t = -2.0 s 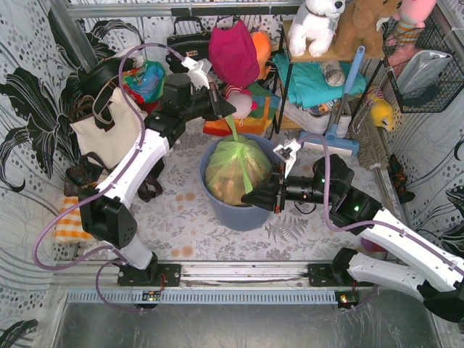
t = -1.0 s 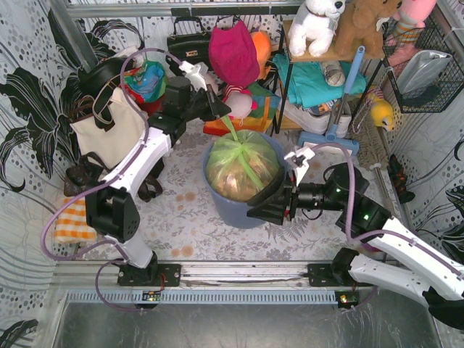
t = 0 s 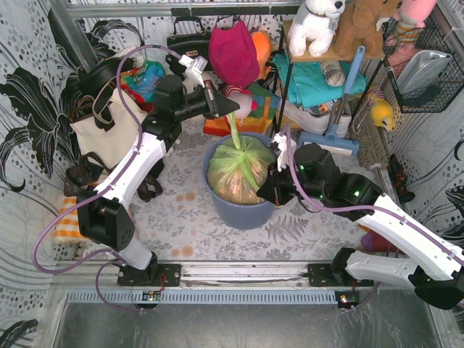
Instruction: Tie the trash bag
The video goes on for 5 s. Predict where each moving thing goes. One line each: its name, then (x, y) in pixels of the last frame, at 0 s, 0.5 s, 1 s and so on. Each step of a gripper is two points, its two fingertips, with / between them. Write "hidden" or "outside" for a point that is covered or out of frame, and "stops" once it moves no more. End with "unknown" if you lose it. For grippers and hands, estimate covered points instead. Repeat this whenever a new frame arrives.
green trash bag: (239, 168) (239, 164) (239, 161) (239, 159) (238, 159) (237, 159) (236, 160) (231, 157) (231, 158) (229, 159) (227, 161)
blue plastic bin: (243, 179) (242, 176) (242, 173) (241, 171) (241, 171) (241, 171) (241, 171) (237, 169) (231, 165) stops
robot's left gripper: (239, 105)/(239, 105) (239, 81)/(239, 81) (230, 119)/(230, 119) (230, 114)/(230, 114) (230, 113)/(230, 113) (230, 113)/(230, 113) (231, 113)/(231, 113) (234, 95)/(234, 95) (235, 109)/(235, 109) (232, 96)/(232, 96) (231, 110)/(231, 110)
robot's right gripper: (257, 193)/(257, 193) (241, 165)/(241, 165) (246, 200)/(246, 200) (248, 180)/(251, 176) (244, 185)/(252, 182) (234, 185)/(239, 183) (226, 184)/(226, 184) (219, 181)/(219, 181) (229, 209)/(229, 209) (225, 190)/(225, 190) (230, 205)/(230, 205)

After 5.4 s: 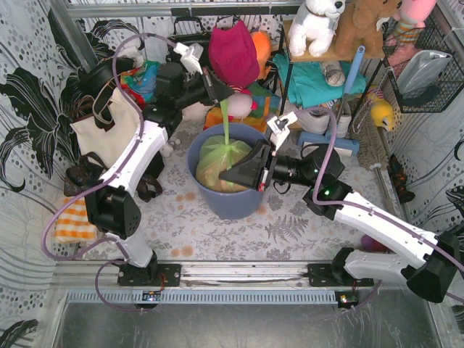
green trash bag: (225, 162) (227, 165) (228, 169) (230, 172) stops
blue plastic bin: (230, 170) (229, 175) (228, 179) (230, 179) stops
robot's left gripper: (232, 89)/(232, 89) (246, 75)/(246, 75) (251, 95)/(251, 95) (247, 101)/(251, 105) (211, 68)/(223, 75) (155, 122)/(180, 115) (133, 174)/(155, 161) (137, 175)/(160, 166) (148, 167)/(171, 163) stops
robot's right gripper: (220, 175)/(220, 175) (207, 106)/(207, 106) (214, 125)/(214, 125) (213, 131)/(221, 119) (230, 114)/(253, 97) (293, 121)/(324, 118) (327, 177)/(352, 181) (329, 168)/(353, 172) (321, 168)/(345, 168) stops

